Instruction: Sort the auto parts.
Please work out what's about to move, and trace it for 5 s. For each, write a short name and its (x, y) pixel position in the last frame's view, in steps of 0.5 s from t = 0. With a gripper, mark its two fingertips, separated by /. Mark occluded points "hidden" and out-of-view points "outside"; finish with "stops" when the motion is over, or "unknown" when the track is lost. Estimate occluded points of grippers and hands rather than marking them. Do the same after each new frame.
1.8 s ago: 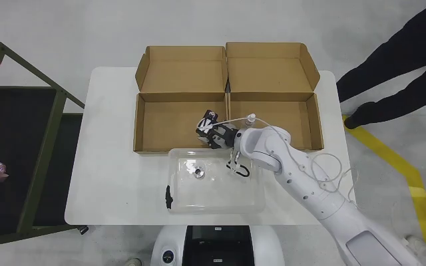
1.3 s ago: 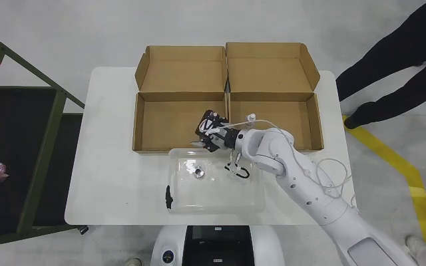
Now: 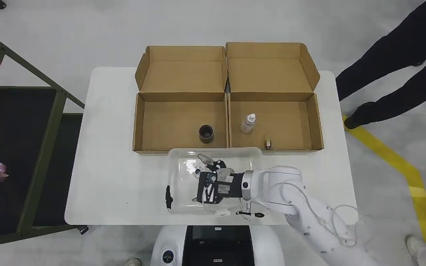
silver cylindrical metal part: (198, 173) hidden hidden hidden hidden (198, 165) (216, 152) (226, 145) (222, 140) (215, 134) (213, 123)
robot's right gripper: (194, 202)/(200, 157) (195, 195)/(199, 158) (195, 189)/(199, 158) (195, 179)/(197, 163) (192, 179)/(193, 166) (191, 173)/(194, 158) (209, 156)/(216, 142) (215, 150)/(223, 136) (215, 150)/(223, 136) (205, 135)/(212, 123) (203, 118)/(212, 109)

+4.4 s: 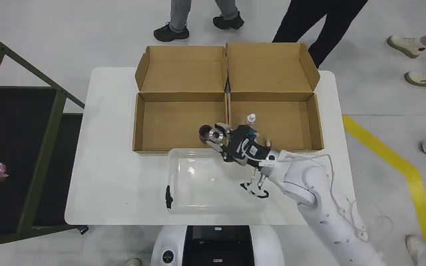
silver cylindrical metal part: (216, 136) (213, 125) hidden hidden hidden hidden hidden hidden (206, 118) stops
robot's right gripper: (206, 140)/(214, 128) (202, 121)/(211, 111) (201, 115)/(210, 107) (201, 113)/(210, 106) (199, 115)/(210, 106) (193, 113)/(206, 103) (184, 116)/(199, 99) (202, 140)/(236, 103) (251, 148)/(293, 121) (286, 155)/(331, 141) (287, 156)/(332, 142)

